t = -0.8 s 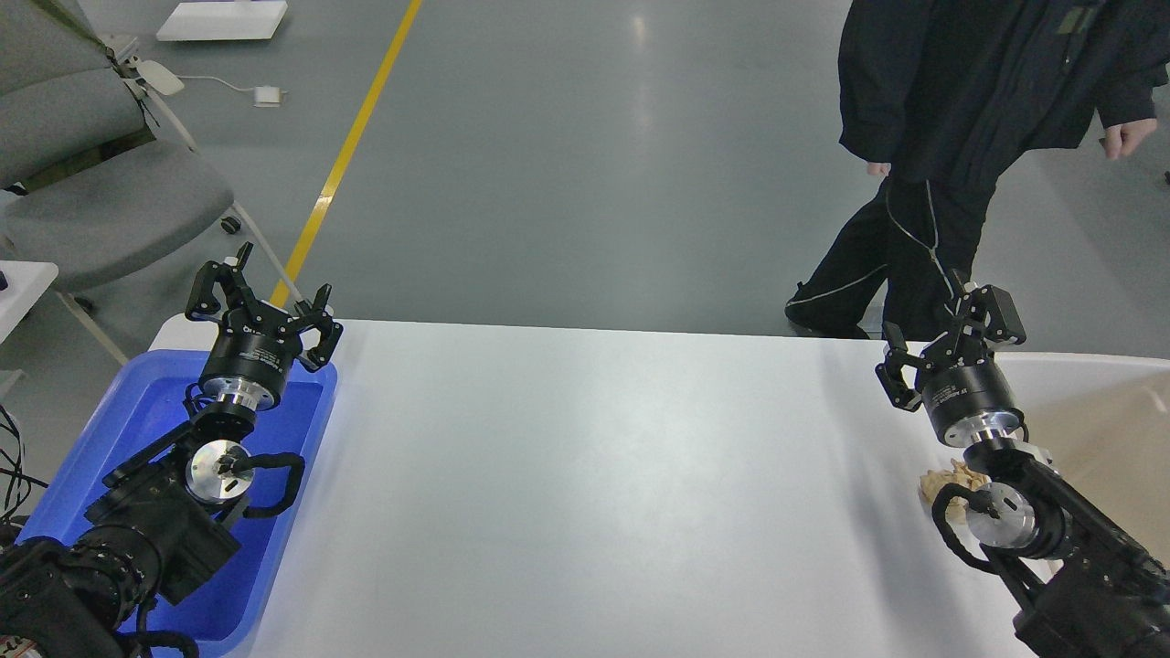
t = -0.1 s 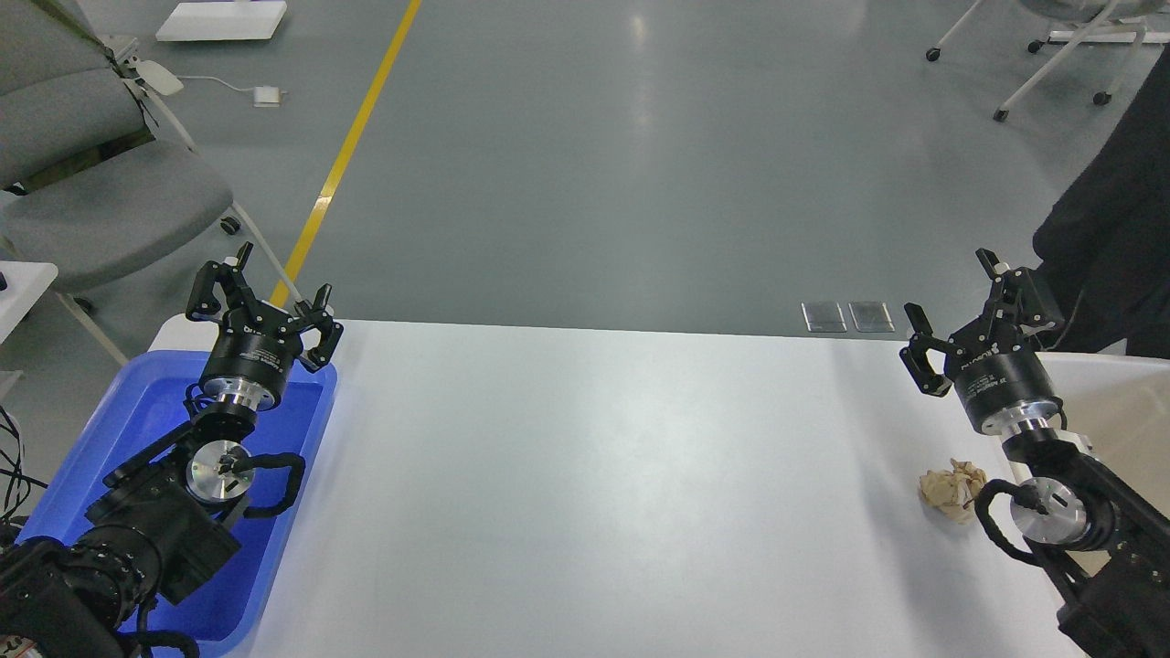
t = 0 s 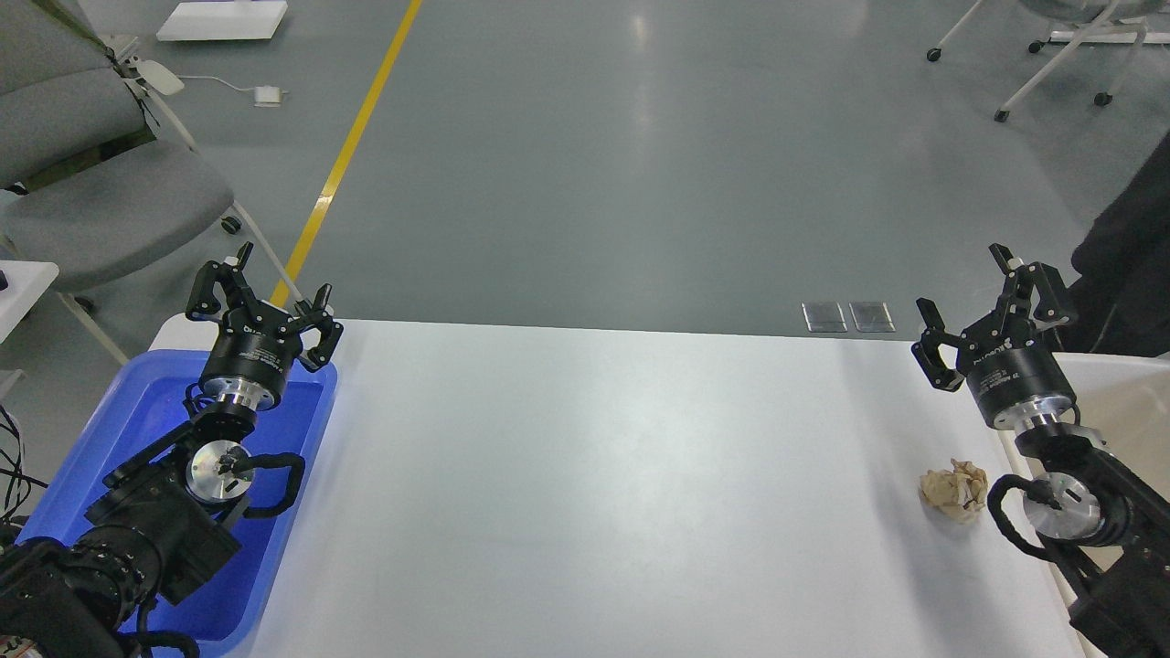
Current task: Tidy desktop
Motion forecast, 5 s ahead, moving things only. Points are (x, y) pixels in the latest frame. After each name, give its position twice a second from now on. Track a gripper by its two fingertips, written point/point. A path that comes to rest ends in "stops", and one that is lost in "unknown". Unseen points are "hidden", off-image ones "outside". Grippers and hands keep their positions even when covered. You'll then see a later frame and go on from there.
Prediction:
crumpled brown paper ball: (952, 490) (952, 490) (952, 490) (952, 490) (952, 490) (952, 490) (954, 492) (955, 494) (965, 480) (1003, 438) (1073, 373)
robot's right gripper: (1012, 243)/(942, 291) (961, 233)/(913, 298) (908, 292)/(928, 350) (922, 403)/(981, 430) (918, 437)/(982, 454) (909, 448)/(973, 463) (912, 459)/(971, 472) (938, 476)/(938, 476) (933, 469)/(933, 469) (977, 415)/(977, 415) (1038, 350)/(1038, 350)

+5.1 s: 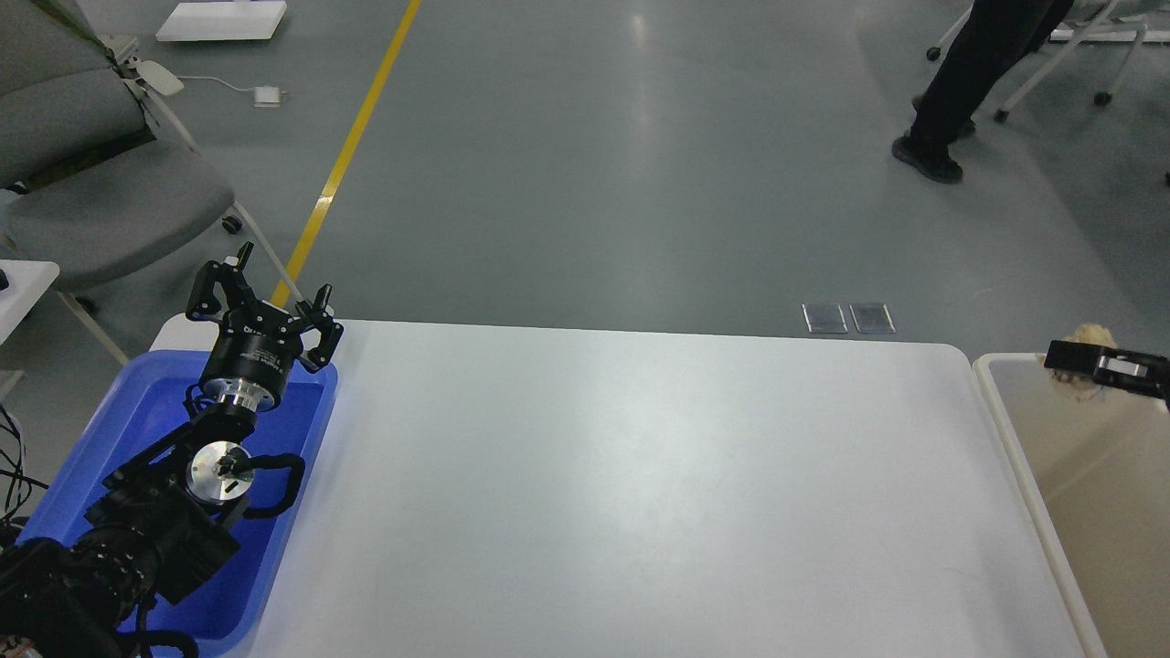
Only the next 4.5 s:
crumpled brown paper ball: (1084, 362) (1133, 344) hidden hidden hidden hidden hidden hidden hidden hidden
robot's right gripper: (1046, 340)/(1046, 340) (1096, 320)/(1096, 320) outside outside outside outside outside outside outside (1153, 262)/(1077, 319)

